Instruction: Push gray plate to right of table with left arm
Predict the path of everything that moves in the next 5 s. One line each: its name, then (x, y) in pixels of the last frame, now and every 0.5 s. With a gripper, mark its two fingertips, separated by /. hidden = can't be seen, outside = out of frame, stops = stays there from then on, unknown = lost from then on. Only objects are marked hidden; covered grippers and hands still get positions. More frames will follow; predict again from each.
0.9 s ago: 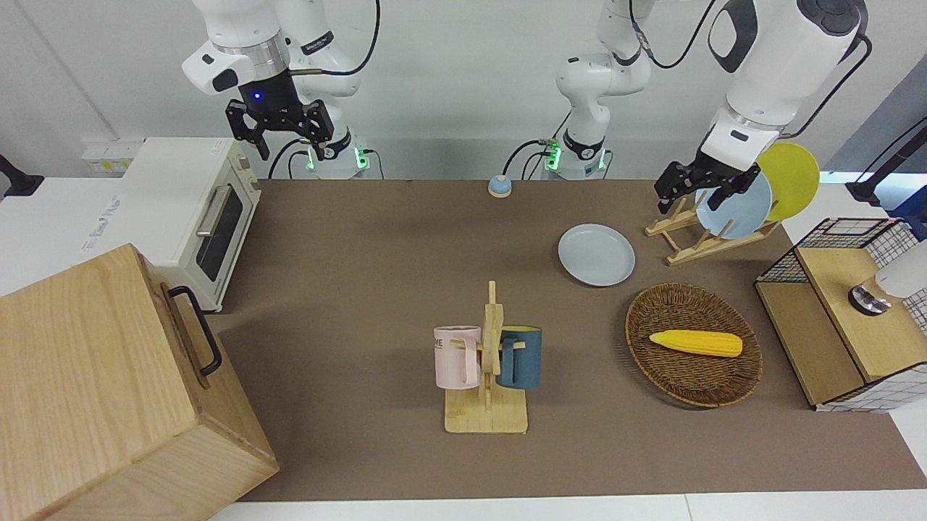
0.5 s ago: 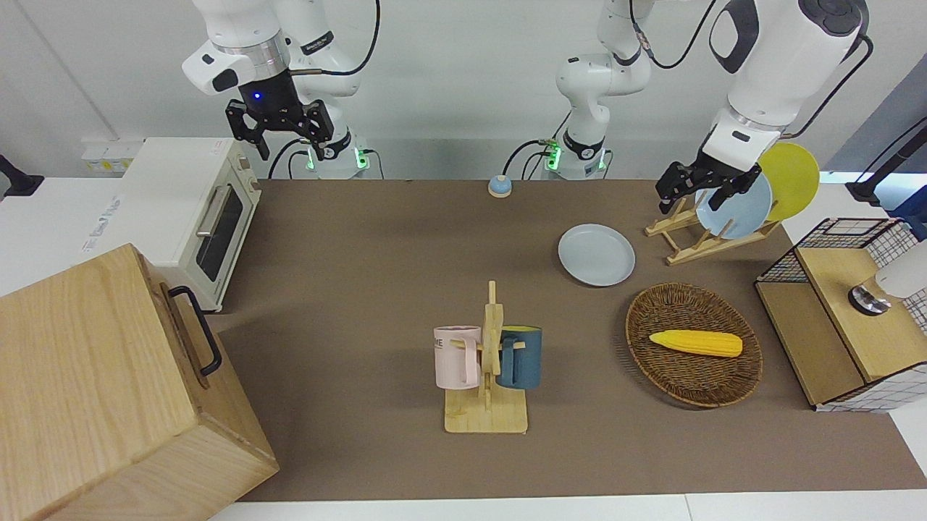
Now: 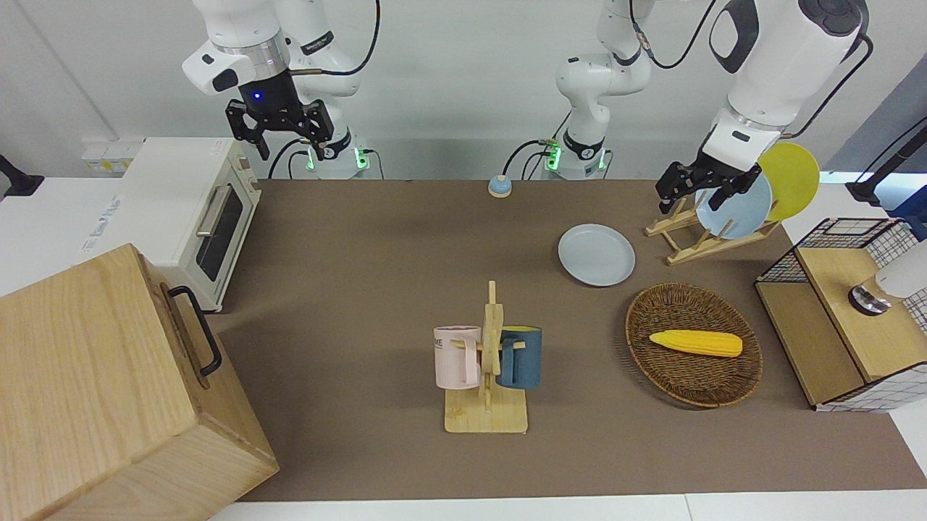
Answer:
gray plate: (597, 255) (597, 255) (597, 255) (597, 255) (597, 255) (597, 255) (596, 254) (592, 254) (571, 253) (529, 250) (482, 247)
robot's left gripper: (665, 210)/(710, 207) (663, 217)/(707, 213) (650, 241)/(690, 236) (631, 243)/(667, 240) (624, 251)/(656, 248) (617, 248)/(647, 246) (623, 248)/(631, 247) (625, 247)/(626, 247) (600, 247)/(601, 247) (562, 242)/(563, 242) (508, 237)/(509, 237)

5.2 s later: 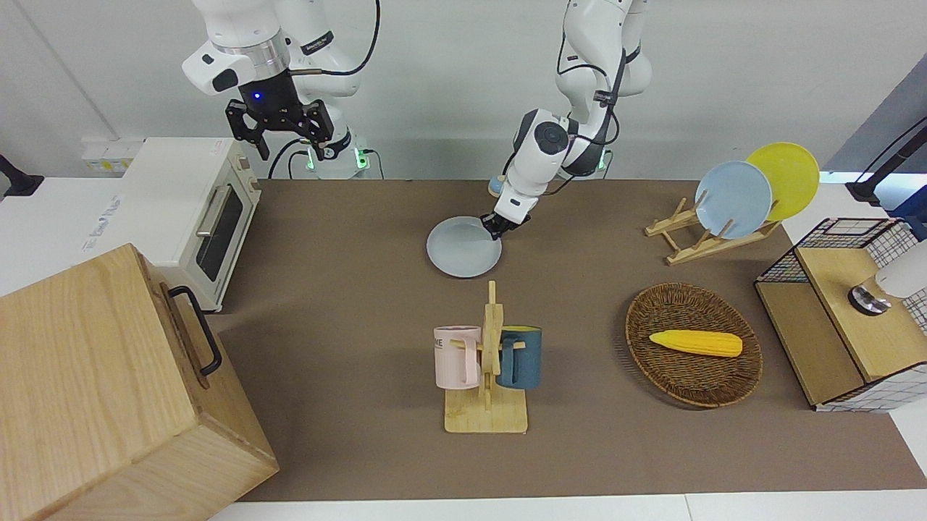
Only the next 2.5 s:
gray plate: (463, 246) (425, 245) (416, 247) stops
robot's left gripper: (495, 238)/(496, 238) (458, 236)/(459, 235) (446, 237)/(447, 237) (433, 240)/(449, 238) (462, 244)/(490, 236) (563, 246)/(596, 239)

